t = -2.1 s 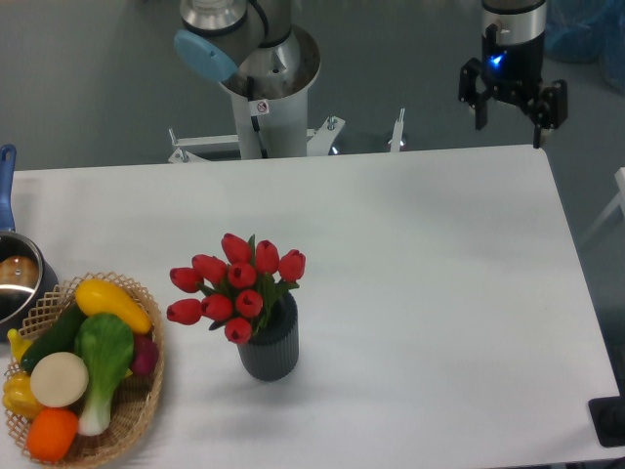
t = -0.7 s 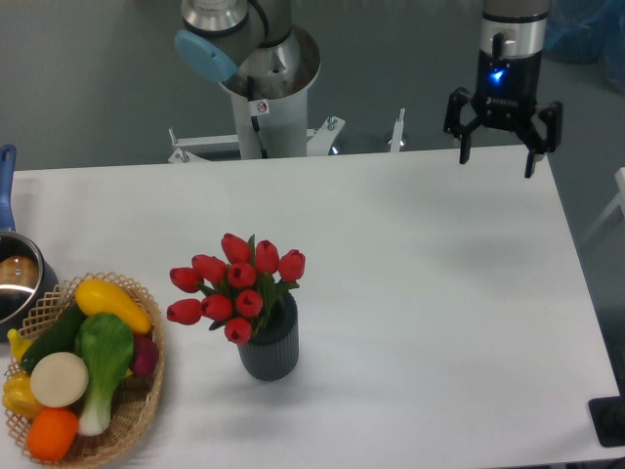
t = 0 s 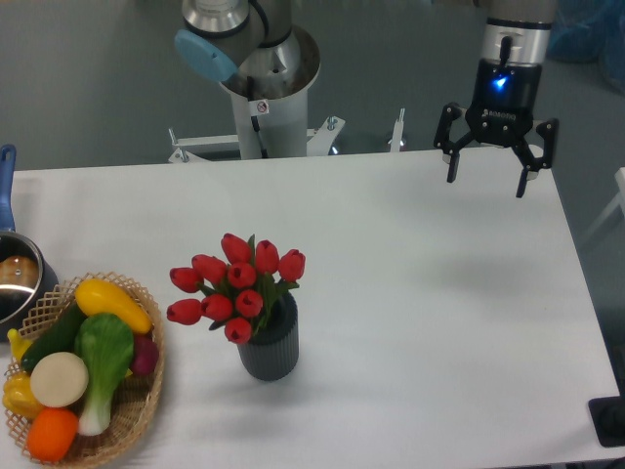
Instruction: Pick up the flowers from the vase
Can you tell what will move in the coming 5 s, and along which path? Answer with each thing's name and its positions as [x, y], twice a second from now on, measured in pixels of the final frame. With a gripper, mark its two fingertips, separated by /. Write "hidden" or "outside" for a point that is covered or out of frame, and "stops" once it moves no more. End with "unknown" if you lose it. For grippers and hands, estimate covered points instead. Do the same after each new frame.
gripper: [516, 195]/[453, 182] [523, 198]/[458, 186] [516, 206]/[450, 193] [504, 220]/[440, 204] [467, 232]/[404, 210] [420, 243]/[359, 215] [380, 252]/[325, 220] [342, 260]/[294, 225] [329, 272]/[284, 236] [320, 285]/[276, 247] [305, 299]/[263, 258]

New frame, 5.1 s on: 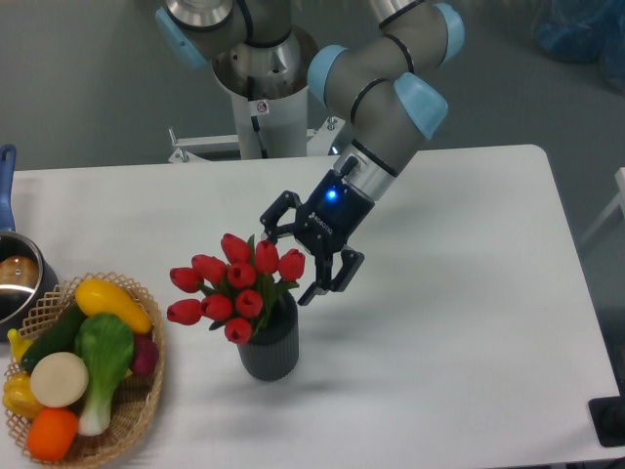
red tulip bouquet: [240, 291] [240, 291] [240, 291] [239, 291] [234, 290] [228, 288] [228, 291] [228, 290] [232, 271] [240, 249] [233, 221]
gripper: [301, 301]/[260, 261] [288, 308]/[249, 266] [272, 310]/[234, 266] [263, 312]/[226, 267] [259, 313]/[223, 268] [247, 308]/[227, 284] [247, 307]/[233, 290] [248, 302]/[238, 290] [249, 283]/[239, 271] [259, 264]/[247, 252] [251, 241]/[239, 228]

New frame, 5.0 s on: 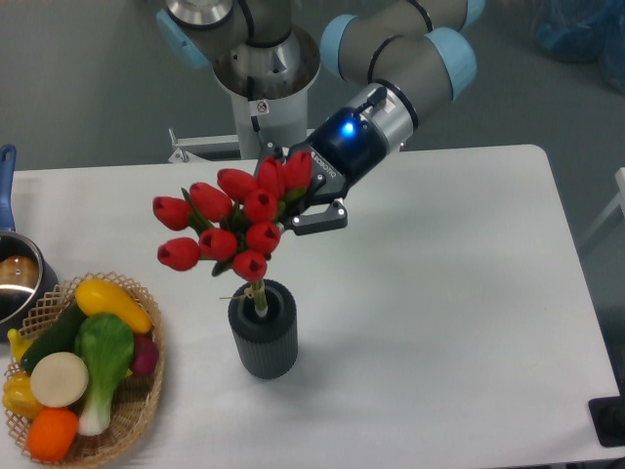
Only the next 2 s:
red tulip bouquet: [233, 221] [216, 184] [242, 162] [312, 169] [391, 184]
gripper: [251, 241]/[239, 228] [228, 203]/[216, 190] [251, 181]/[237, 168] [337, 199]/[321, 187] [396, 206]/[379, 195]

